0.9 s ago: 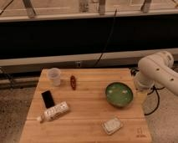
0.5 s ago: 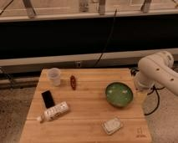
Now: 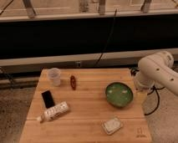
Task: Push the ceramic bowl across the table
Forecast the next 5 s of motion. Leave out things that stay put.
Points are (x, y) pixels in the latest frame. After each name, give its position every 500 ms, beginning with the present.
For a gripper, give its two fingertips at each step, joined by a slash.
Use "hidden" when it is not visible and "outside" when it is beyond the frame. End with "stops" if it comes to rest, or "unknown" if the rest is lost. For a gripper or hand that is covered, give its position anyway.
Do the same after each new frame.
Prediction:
robot's right gripper: (138, 103)/(133, 83) (138, 103)/(133, 83) (136, 103)/(132, 84) (135, 103)/(131, 84) (134, 103)/(131, 84) (133, 101)/(131, 86) (131, 100)/(129, 87) (129, 96)/(129, 93) (130, 96)/(130, 95) (125, 95)/(125, 94) (124, 96)/(124, 95)

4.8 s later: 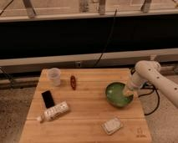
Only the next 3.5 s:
green ceramic bowl: (119, 95) (119, 95) (119, 95) (118, 95) (115, 96) (111, 97) (106, 99) (100, 100)
robot's right gripper: (124, 95)/(124, 94) (122, 96)/(122, 95) (116, 97)/(116, 96) (112, 99)/(111, 98) (107, 100)/(107, 99) (100, 101)/(99, 101) (96, 104)/(95, 103) (90, 107)/(89, 106)

